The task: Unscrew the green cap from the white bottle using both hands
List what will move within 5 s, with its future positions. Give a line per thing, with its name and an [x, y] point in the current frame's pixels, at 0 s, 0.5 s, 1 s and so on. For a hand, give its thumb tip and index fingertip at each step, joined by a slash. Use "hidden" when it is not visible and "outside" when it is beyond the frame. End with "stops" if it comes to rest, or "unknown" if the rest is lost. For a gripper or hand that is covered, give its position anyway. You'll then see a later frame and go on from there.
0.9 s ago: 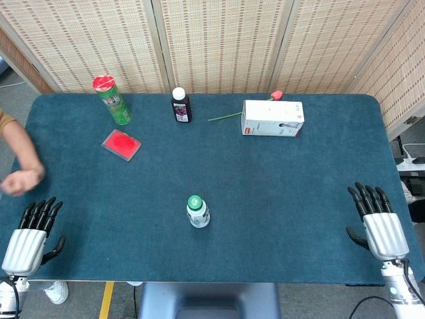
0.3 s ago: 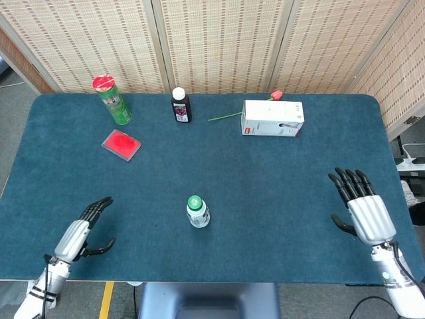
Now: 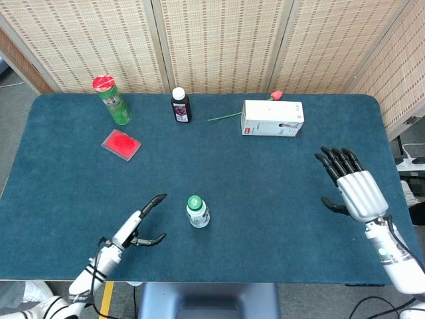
green bottle cap: [195, 203] [195, 203] [198, 203] [200, 203] [201, 205] [202, 203] [205, 203] stops
left robot hand: [166, 234]/[167, 195] [192, 228]/[192, 191] [207, 222]/[208, 190] [211, 220]/[207, 193] [212, 221]/[207, 195] [212, 220]/[208, 195] [213, 221]/[208, 196] [213, 220]/[202, 193] [214, 220]/[207, 195] [215, 221]/[209, 196] [215, 221]/[209, 197]
right robot hand: [322, 197]/[315, 154] [314, 195]/[306, 151] [316, 194]/[308, 149] [299, 197]/[283, 157] [263, 211]/[244, 186] [241, 218]/[221, 197] [229, 218]/[212, 199] [227, 217]/[211, 200] [226, 218]/[206, 198] [223, 223]/[199, 200] [226, 222]/[202, 197]

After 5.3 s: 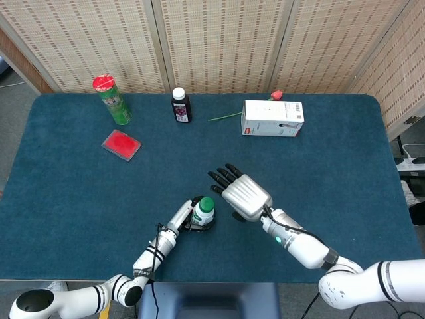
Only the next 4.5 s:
white bottle: [203, 213] [203, 213] [204, 213] [203, 214] [203, 215] [203, 215] [194, 210] stops
green bottle cap: [207, 205] [208, 203] [208, 204] [208, 205] [208, 207] [213, 199] [255, 189] [265, 194] [257, 198] [252, 197]
left robot hand: [214, 221]/[209, 198] [215, 221]/[209, 198] [215, 221]/[209, 198] [215, 221]/[209, 198] [215, 222]/[209, 199] [214, 223]/[205, 198] [203, 221]/[201, 198] [204, 220]/[202, 191] [205, 219]/[202, 185] [205, 221]/[201, 184]
right robot hand: [232, 213]/[211, 189] [230, 219]/[207, 194] [223, 219]/[200, 194] [219, 215]/[199, 192] [217, 215]/[198, 193] [219, 207]/[204, 187] [258, 197]/[247, 179] [274, 203]/[259, 181] [274, 206]/[255, 175] [275, 203]/[255, 168]

